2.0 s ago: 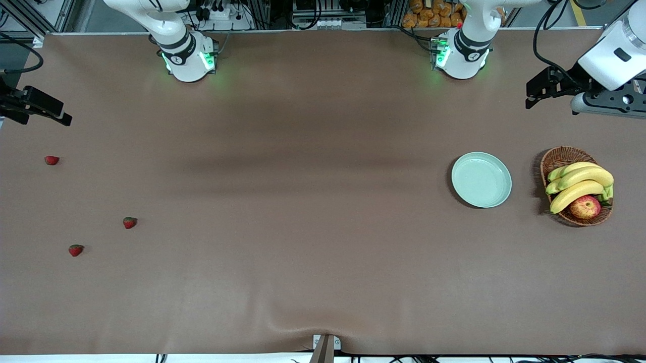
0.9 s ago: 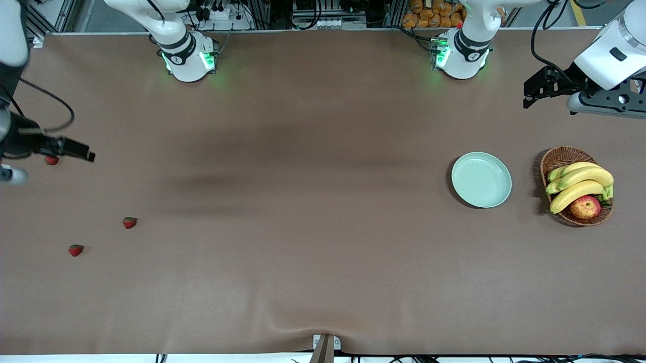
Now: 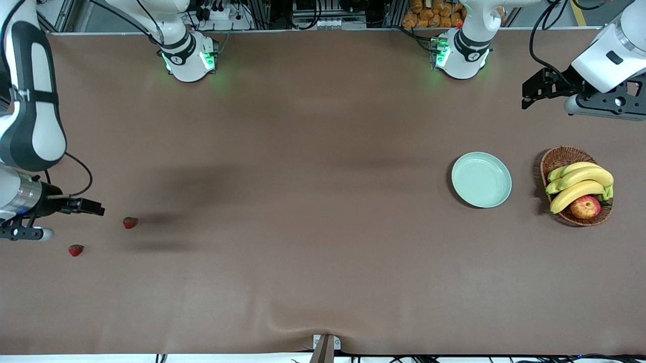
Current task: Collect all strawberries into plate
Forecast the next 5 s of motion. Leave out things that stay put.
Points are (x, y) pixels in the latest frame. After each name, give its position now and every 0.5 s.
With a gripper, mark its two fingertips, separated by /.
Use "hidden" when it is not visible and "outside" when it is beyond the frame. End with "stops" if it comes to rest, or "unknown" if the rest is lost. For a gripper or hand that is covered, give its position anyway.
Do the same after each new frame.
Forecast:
robot's right gripper: (72, 211)/(102, 213) (85, 222)/(113, 224) (105, 222)/(129, 224) (114, 221)/(133, 223) (122, 223)/(137, 224) (127, 221)/(136, 222) (122, 220)/(130, 221) (175, 222)/(183, 227) (250, 216)/(256, 223) (315, 198)/(321, 204) (350, 182)/(356, 189)

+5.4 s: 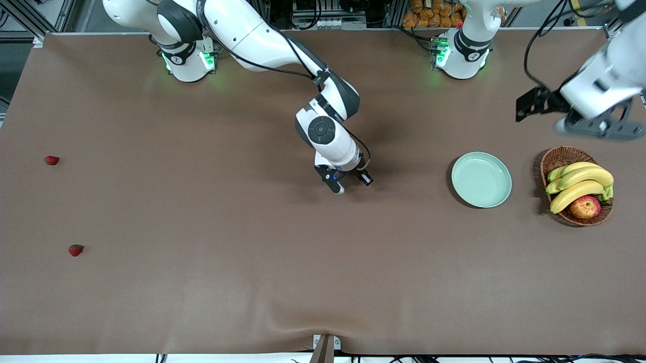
red strawberry: (76, 250) (76, 250) (76, 250) (76, 250) hidden (76, 250) (76, 250) (76, 250) (77, 250) (92, 246) hidden
robot's left gripper: (517, 121)/(559, 126) (493, 160)/(529, 166) (462, 163)/(496, 171) (416, 175)/(449, 180) (372, 182)/(401, 178) (347, 188)/(372, 178) (348, 193)/(372, 181) (352, 193)/(375, 181) (350, 192)/(373, 179) stops
robot's right gripper: (363, 174)/(369, 180) (356, 175)/(367, 187) (313, 192)/(329, 214) (226, 222)/(246, 242) (127, 240)/(153, 248) (64, 235)/(92, 234) (47, 244)/(77, 242) (66, 251)/(82, 249) (68, 247)/(81, 246) (80, 247)/(89, 247) (115, 235)/(123, 236)

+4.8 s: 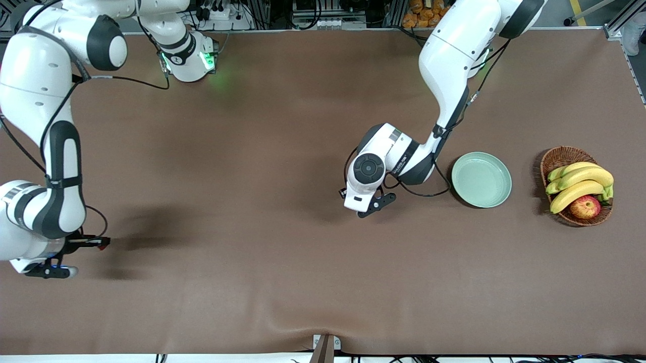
red strawberry: (102, 244) hidden hidden hidden hidden hidden hidden hidden hidden (353, 180) (354, 180)
robot's left gripper: (353, 191)/(370, 181) (358, 190)/(367, 185) (359, 190)/(367, 186) (393, 200)/(403, 198) (466, 207)/(476, 208) (490, 196)/(500, 198) (490, 187)/(500, 189) (490, 187)/(500, 188) (489, 187)/(499, 188) (488, 178)/(497, 179) (481, 181)/(495, 183)
robot's right gripper: (100, 240)/(109, 240) (138, 230)/(146, 233) (166, 228)/(174, 232) (209, 222)/(215, 229) (268, 217)/(274, 224) (332, 195)/(337, 203) (353, 174)/(358, 181) (356, 173)/(361, 180) (351, 170)/(364, 186) (318, 185)/(333, 208) (259, 213)/(278, 235)

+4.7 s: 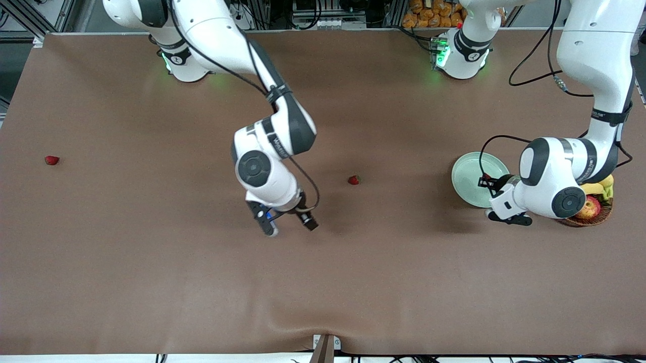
robot's left gripper: (486, 179)/(495, 180) (477, 182)/(499, 185) (418, 190)/(446, 188) (339, 175)/(364, 169) (337, 173)/(362, 172) (337, 170)/(361, 172) (350, 176)/(375, 175) (359, 177)/(385, 177) (349, 176)/(375, 177) (347, 182)/(373, 183) (355, 185)/(379, 187)
robot's right gripper: (300, 197)/(315, 220) (228, 215)/(249, 235) (145, 213)/(173, 226) (78, 195)/(108, 199) (41, 175)/(72, 175) (20, 156)/(48, 154) (29, 159)/(55, 156) (43, 160)/(61, 157) (52, 163)/(61, 161) (48, 170)/(58, 168) (73, 179)/(82, 178)

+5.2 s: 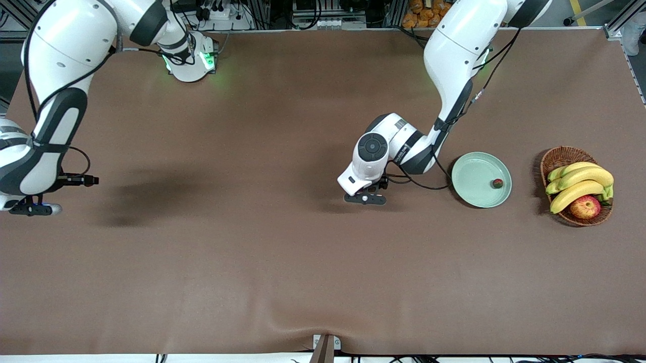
robot's left gripper: (354, 184)/(377, 186) (355, 184)/(375, 185) (359, 184)/(369, 184) (379, 192)/(389, 194) (450, 197)/(460, 200) (474, 182)/(483, 186) (478, 180)/(489, 184) (471, 182)/(496, 192) (453, 193)/(483, 202) (414, 191)/(444, 198) (378, 184)/(408, 191)
robot's right gripper: (89, 180)/(98, 181) (115, 182)/(125, 184) (145, 181)/(154, 184) (169, 181)/(178, 186) (201, 181)/(209, 187) (264, 194)/(270, 202) (320, 188)/(325, 196) (345, 172)/(351, 179) (348, 163)/(358, 175) (338, 166)/(354, 185) (315, 177)/(330, 200)

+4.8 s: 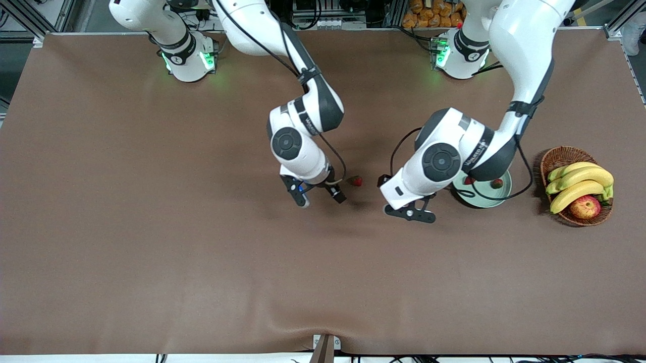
robot's left gripper: (388, 187)/(418, 193) (358, 172)/(386, 180) (357, 177)/(384, 181) (350, 181)/(376, 177) (348, 177)/(372, 170) (353, 177)/(369, 172) (356, 177)/(367, 174) (362, 183)/(370, 181) (415, 208)/(422, 203) (468, 208)/(475, 201) (489, 194)/(496, 188)
robot's right gripper: (328, 174)/(342, 195) (290, 184)/(305, 207) (249, 196)/(264, 221) (179, 204)/(194, 230) (118, 186)/(135, 209) (68, 152)/(98, 166) (36, 115)/(73, 125) (31, 103)/(69, 112) (34, 108)/(71, 117) stops

